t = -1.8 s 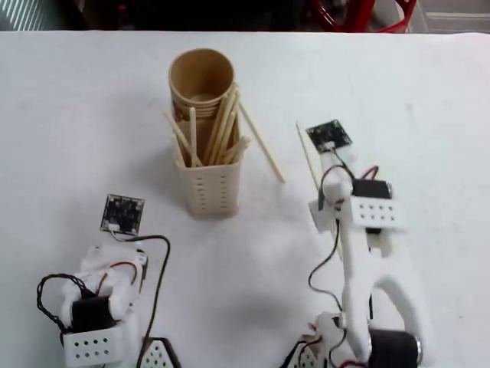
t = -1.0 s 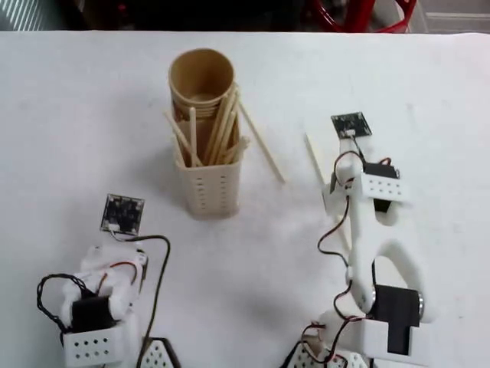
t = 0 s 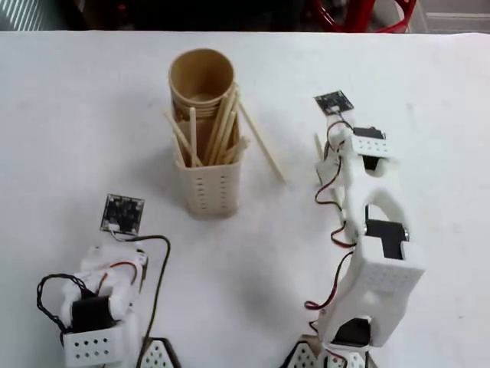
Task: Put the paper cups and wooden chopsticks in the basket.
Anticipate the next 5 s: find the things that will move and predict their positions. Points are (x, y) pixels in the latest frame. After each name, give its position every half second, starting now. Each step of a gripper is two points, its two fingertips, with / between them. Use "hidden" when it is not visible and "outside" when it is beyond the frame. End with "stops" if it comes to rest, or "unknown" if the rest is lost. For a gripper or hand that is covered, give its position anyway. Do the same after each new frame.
wooden chopstick: (332, 192) (291, 143) (247, 97) (187, 65) (202, 103) (220, 146) stops
wooden chopstick: (259, 137) (259, 137) (259, 137) (259, 137) (259, 137) (259, 137) (259, 137) (260, 138) (266, 141) (273, 145) (284, 153)
right gripper: (330, 194)/(337, 192) (287, 141)/(295, 138) (240, 89)/(250, 86) (179, 43)/(189, 38) (212, 60)/(228, 52) (273, 104)/(289, 96) (284, 157)/(303, 149) (272, 169)/(291, 161) (282, 172)/(296, 166) (292, 176)/(301, 171) (304, 185)/(310, 181)

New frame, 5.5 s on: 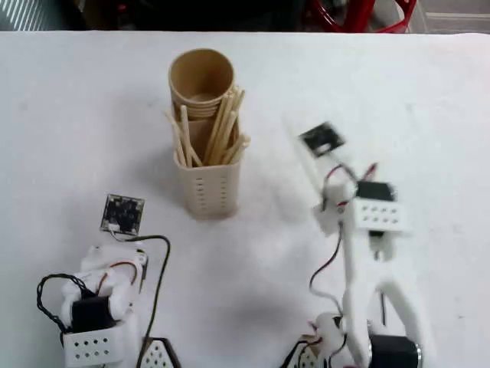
wooden chopstick: (314, 182) (315, 199) (315, 199) (319, 197) (334, 172) (328, 143) (278, 148) (229, 153) (199, 157) stops
right gripper: (325, 218)/(332, 214) (325, 229)/(340, 220) (307, 215)/(325, 204) (318, 208)/(330, 200) (332, 177)/(339, 174) (323, 133)/(334, 129) (272, 109)/(289, 101) (221, 85)/(245, 73) (209, 102)/(229, 91) (268, 172)/(276, 169) (318, 216)/(325, 214)

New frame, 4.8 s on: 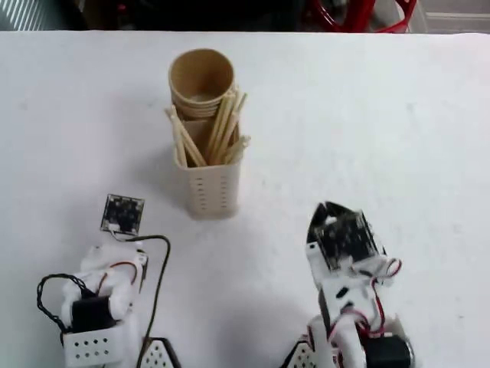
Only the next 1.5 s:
right gripper: (320, 204)/(327, 202) (314, 235)/(321, 232) (312, 241)/(319, 238) (311, 244)/(318, 241)

